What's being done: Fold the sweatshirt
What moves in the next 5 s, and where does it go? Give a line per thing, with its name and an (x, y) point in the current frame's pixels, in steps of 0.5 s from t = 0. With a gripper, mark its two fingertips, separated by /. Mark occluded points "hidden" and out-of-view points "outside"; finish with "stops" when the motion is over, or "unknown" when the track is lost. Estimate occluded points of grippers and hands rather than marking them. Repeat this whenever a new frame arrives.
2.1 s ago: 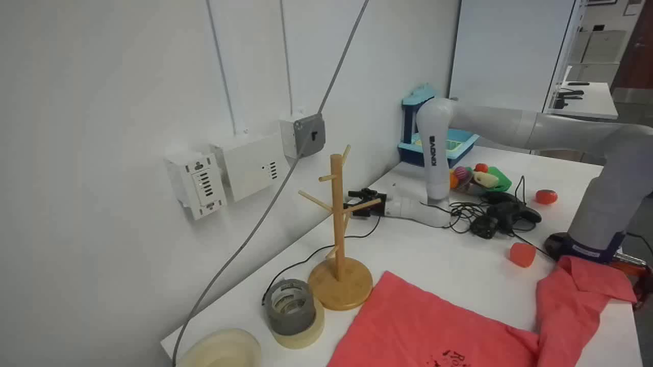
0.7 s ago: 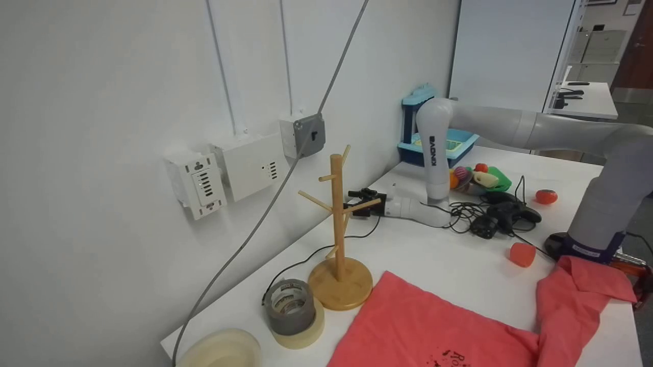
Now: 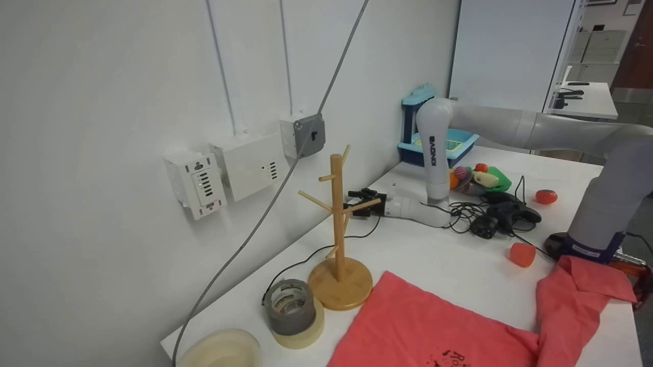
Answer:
gripper: outside outside (649, 206)/(635, 228) (648, 218)/(632, 239) (645, 228)/(628, 249) (630, 246)/(609, 265) (611, 257)/(585, 270) (607, 273)/(580, 285) (617, 286)/(589, 298) (616, 283)/(588, 297) (617, 281)/(592, 296)

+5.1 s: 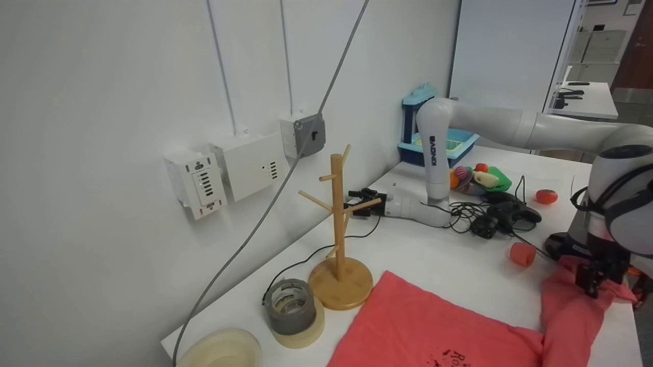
red sweatshirt: (486, 336) (489, 336) (492, 334) (492, 337) (493, 340) (490, 344) (486, 347) (482, 348) (479, 349) stops
gripper: (615, 282)/(592, 296) (610, 285)/(603, 290) (600, 261)/(598, 262) (610, 250)/(608, 252) (620, 277)/(619, 280) (630, 311)/(632, 315) (629, 341)/(632, 346) (620, 364)/outside outside outside outside

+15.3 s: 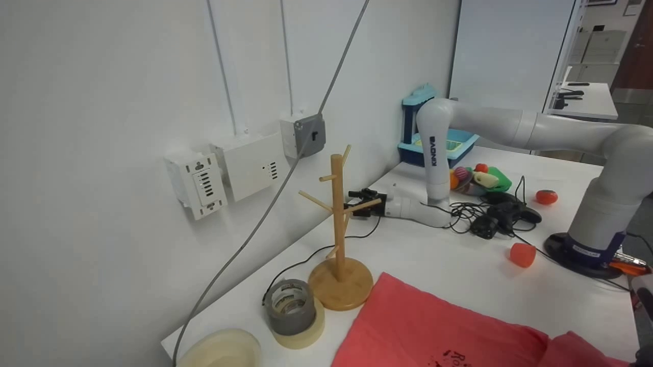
gripper: outside outside outside outside outside outside outside outside (404, 345)/outside (396, 346)/outside (369, 359)/outside

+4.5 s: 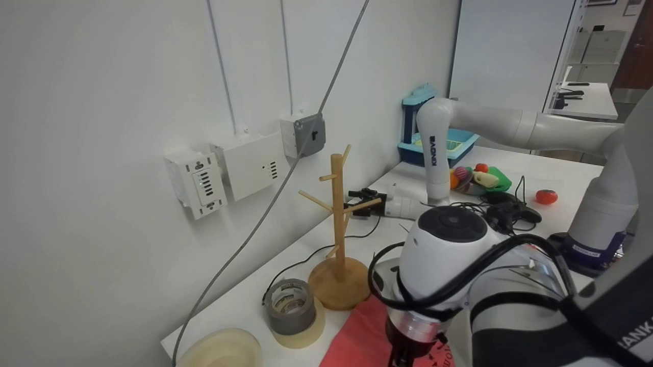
red sweatshirt: (459, 347) (459, 347) (459, 347) (459, 347) (459, 347) (459, 347) (459, 347) (459, 347) (463, 347) (467, 347) (474, 349)
gripper: (397, 346)/outside (371, 358)/outside outside outside outside outside outside outside outside outside outside

